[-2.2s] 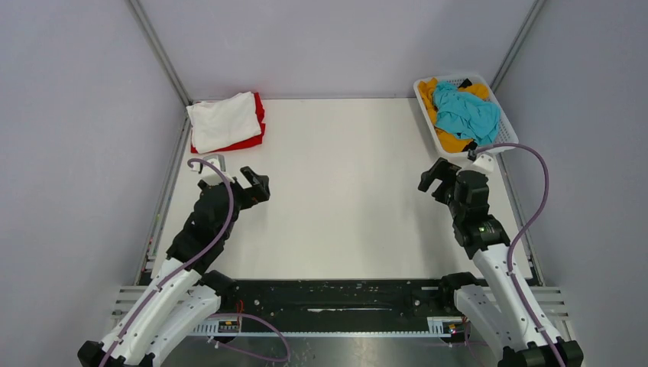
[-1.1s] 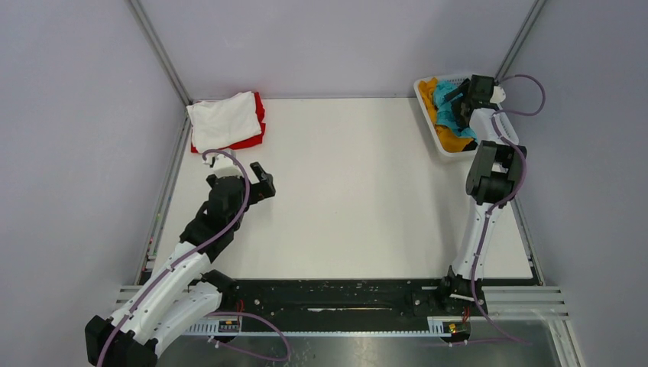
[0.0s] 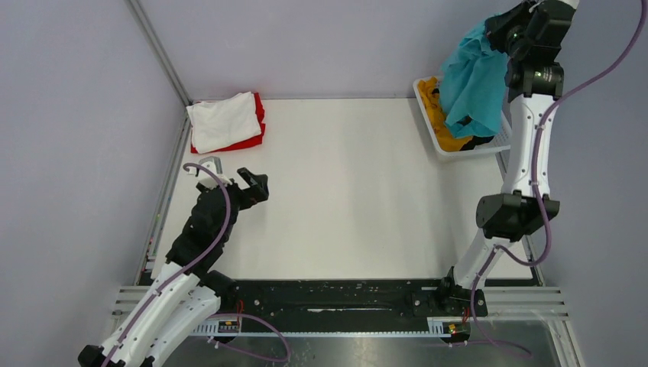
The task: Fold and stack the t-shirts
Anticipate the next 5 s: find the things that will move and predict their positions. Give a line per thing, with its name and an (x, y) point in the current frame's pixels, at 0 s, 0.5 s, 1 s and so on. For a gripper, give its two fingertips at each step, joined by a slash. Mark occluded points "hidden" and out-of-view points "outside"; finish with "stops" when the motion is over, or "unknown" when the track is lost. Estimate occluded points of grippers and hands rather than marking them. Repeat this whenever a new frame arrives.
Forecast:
turquoise t-shirt: (475, 83) (409, 122) (332, 187) (335, 193) (344, 190) stops
robot's left gripper: (237, 183)/(265, 175) (234, 193)/(261, 182) (227, 196)/(254, 183) (251, 205)/(278, 195) (263, 230)/(285, 223) (280, 234)/(290, 231) (287, 229)/(288, 229) (278, 226)/(279, 225) (273, 225)/(274, 225) stops
robot's right gripper: (486, 19)/(488, 21) (368, 35)/(370, 34) (372, 118)/(374, 118) (405, 173)/(432, 183) (368, 195)/(396, 194) (361, 202)/(388, 200) (352, 220)/(374, 214) (365, 217)/(377, 214) (373, 215)/(382, 213) (363, 220)/(366, 219) (380, 210)/(380, 210)

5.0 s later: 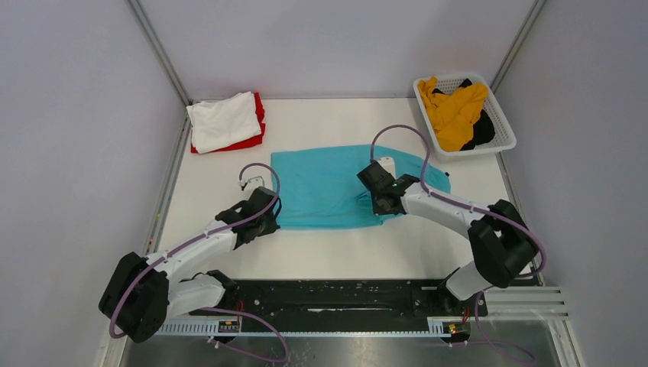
turquoise t-shirt: (348, 187) (346, 177) (345, 171) (349, 204) (327, 230) (321, 226) (318, 219) (312, 210) (311, 210) (311, 210) (316, 212)
robot's left gripper: (271, 224)/(271, 224) (261, 171)/(262, 170) (180, 127)/(181, 127) (130, 128)/(130, 128) (205, 133)/(206, 133) (230, 158)/(230, 158) (232, 141)/(232, 140) (223, 138)/(223, 137) (214, 139)/(236, 121) (257, 168)/(280, 154) (282, 200)/(305, 188)
robot's right gripper: (384, 208)/(384, 208) (439, 162)/(439, 162) (518, 111)/(518, 111) (605, 119)/(605, 119) (461, 116)/(461, 116) (414, 140)/(414, 140) (394, 124)/(394, 124) (382, 118)/(382, 118) (355, 113)/(378, 110) (364, 177)/(391, 177) (377, 190)/(401, 198)

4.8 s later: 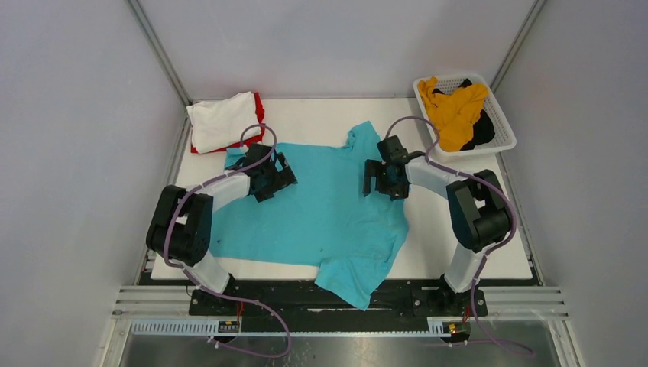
turquoise t-shirt: (311, 210) (324, 216) (325, 217) (328, 219) (337, 223) (342, 225) (342, 225) (342, 225) (342, 225) (342, 223) (342, 219)
robot's left gripper: (274, 195)/(296, 182) (295, 213)/(318, 201) (291, 209)/(316, 199) (287, 202)/(311, 191) (299, 217)/(324, 208) (275, 186)/(298, 173) (262, 156)/(283, 142) (261, 166)/(285, 153) (263, 191)/(288, 179) (264, 191)/(288, 178) (278, 191)/(302, 180)
robot's right gripper: (366, 194)/(391, 198) (383, 188)/(405, 200) (387, 191)/(412, 200) (349, 210)/(375, 209) (373, 222)/(400, 224) (374, 211)/(400, 213) (380, 207)/(406, 210) (367, 166)/(391, 174) (349, 144)/(369, 155) (347, 142)/(369, 152) (372, 189)/(398, 195)

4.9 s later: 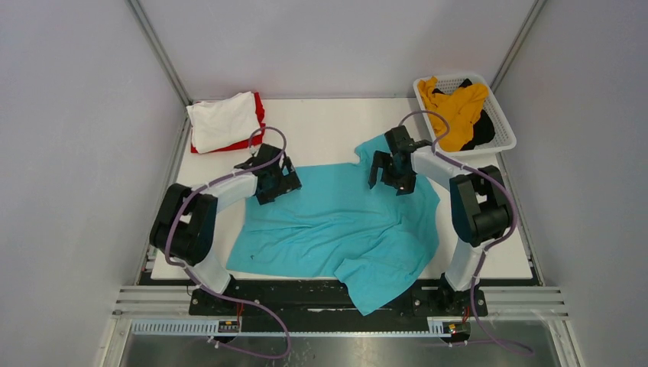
turquoise t-shirt: (342, 222) (342, 210) (342, 193) (342, 187) (342, 187) (342, 187) (342, 187) (342, 187) (343, 187) (345, 196) (345, 199)
robot's left gripper: (274, 198)/(298, 187) (288, 165)/(310, 154) (287, 147)/(308, 135) (264, 157)/(290, 146) (238, 237)/(262, 220) (241, 241)/(253, 232) (248, 231)/(249, 231) (250, 228)/(250, 228) (249, 227)/(250, 227) (242, 238)/(243, 238) (243, 236)/(244, 235)
robot's right gripper: (372, 187)/(397, 193) (376, 164)/(400, 173) (375, 139)/(397, 148) (386, 158)/(412, 165) (390, 184)/(415, 193) (389, 185)/(413, 194) (390, 187)/(415, 195) (365, 246)/(387, 240) (371, 268)/(383, 263) (386, 285)/(386, 285) (388, 263)/(388, 263)

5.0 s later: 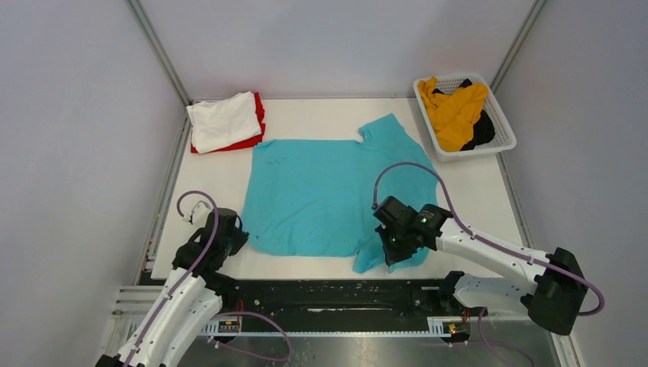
turquoise t-shirt: (345, 199) (347, 188) (347, 180) (347, 177) (347, 177) (347, 177) (347, 177) (349, 195) (347, 212) stops
robot's left gripper: (244, 235)/(244, 234) (248, 207)/(248, 206) (242, 192)/(242, 191) (243, 184)/(252, 177) (250, 183)/(271, 165) (265, 194)/(285, 177) (268, 194)/(287, 177) (265, 219)/(285, 202) (255, 239)/(277, 221) (236, 183)/(257, 168) (244, 174)/(255, 168)
robot's right gripper: (388, 262)/(388, 262) (395, 209)/(395, 209) (403, 186)/(403, 186) (397, 165)/(406, 165) (383, 185)/(409, 191) (351, 165)/(373, 172) (367, 191)/(390, 198) (377, 222)/(401, 230) (382, 239)/(407, 247) (386, 204)/(411, 212) (389, 201)/(415, 207)

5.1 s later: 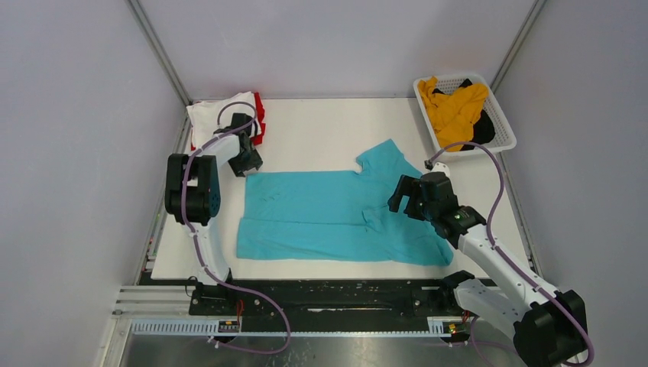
turquoise t-shirt: (346, 214) (346, 214) (346, 214) (346, 214) (346, 214) (346, 214) (346, 214) (345, 217) (344, 224) (344, 229) (344, 230)
robot's left gripper: (244, 175)/(255, 169) (249, 179)/(251, 178) (253, 183)/(254, 183) (257, 180)/(257, 180) (257, 180)/(257, 180) (257, 179)/(257, 179) (257, 178)/(257, 177) (255, 187)/(255, 187) (247, 189)/(247, 189) (237, 195)/(237, 195) (231, 214)/(243, 202)
robot's right gripper: (389, 201)/(415, 207) (393, 201)/(420, 208) (391, 167)/(417, 176) (374, 129)/(396, 139) (370, 132)/(391, 141) (381, 146)/(388, 148) (388, 154)/(388, 154) (400, 181)/(400, 181) (417, 199)/(417, 199) (431, 208)/(431, 208) (415, 241)/(425, 242)

